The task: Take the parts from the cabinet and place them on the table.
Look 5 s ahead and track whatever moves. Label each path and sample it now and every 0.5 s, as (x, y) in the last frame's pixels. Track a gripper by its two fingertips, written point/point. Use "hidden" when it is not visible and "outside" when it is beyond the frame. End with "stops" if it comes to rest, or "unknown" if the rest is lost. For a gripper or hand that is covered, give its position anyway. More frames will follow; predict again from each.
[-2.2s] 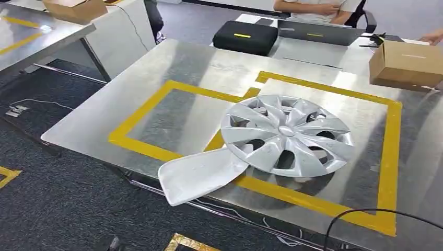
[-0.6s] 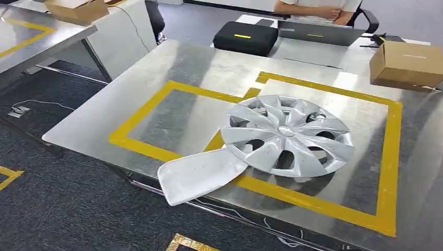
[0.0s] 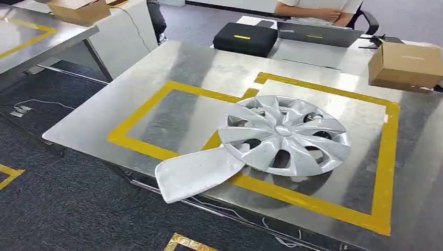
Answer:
left gripper: outside (127, 245)/(130, 246) (126, 241)/(130, 242) (126, 239)/(129, 241) (126, 239)/(129, 241) (125, 239)/(129, 241) (125, 240)/(128, 241) (126, 241)/(129, 242) (123, 241)/(127, 243) (125, 241)/(129, 243) (114, 240)/(118, 241)

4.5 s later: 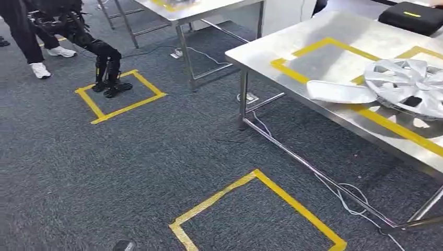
left gripper: (125, 241)/(129, 243) (114, 240)/(118, 241) (115, 241)/(118, 242) (117, 240)/(120, 242) (118, 240)/(121, 242) (116, 239)/(119, 241) (120, 239)/(123, 241) (116, 238)/(120, 239) (118, 238)/(121, 239) (119, 237)/(123, 239) (124, 238)/(128, 240)

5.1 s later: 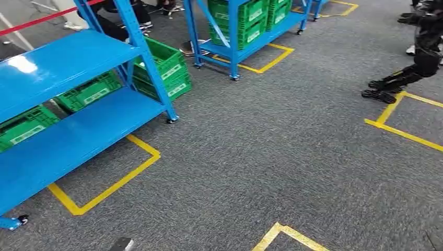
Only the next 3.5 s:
left gripper: (125, 239)/(129, 240) (123, 237)/(126, 239) (127, 239)/(130, 240) (127, 239)/(131, 240) (128, 239)/(131, 241) (121, 238)/(125, 239) (120, 238)/(123, 239) (116, 238)/(119, 239)

